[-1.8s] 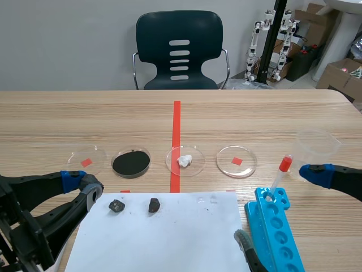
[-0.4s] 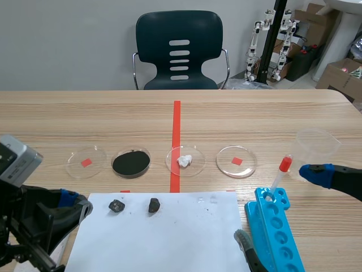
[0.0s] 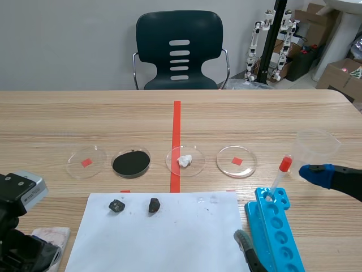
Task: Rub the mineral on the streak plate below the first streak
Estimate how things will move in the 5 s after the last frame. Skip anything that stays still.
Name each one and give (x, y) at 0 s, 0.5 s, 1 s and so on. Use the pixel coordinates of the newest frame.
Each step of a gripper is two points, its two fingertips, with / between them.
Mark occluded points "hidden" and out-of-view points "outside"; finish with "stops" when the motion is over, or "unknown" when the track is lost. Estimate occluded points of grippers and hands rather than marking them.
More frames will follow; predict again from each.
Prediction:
robot's left gripper: (46, 247)/(53, 250) (26, 261)/(35, 261) (21, 258)/(31, 258) (9, 271)/(18, 270) (13, 265)/(23, 264) (38, 267)/(46, 265) outside outside outside outside outside

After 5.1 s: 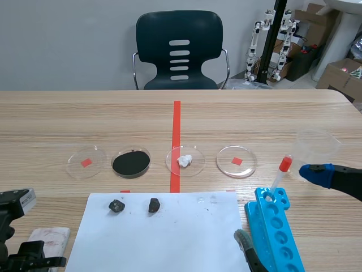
dark mineral stone: hidden hidden hidden hidden (62, 173) (84, 160) (103, 153) (103, 163) stops
robot's left gripper: outside outside outside (41, 244)/(50, 243) (60, 160)/(68, 161) (90, 137)/(98, 141) (95, 146)/(102, 152) (97, 160)/(104, 166) stops

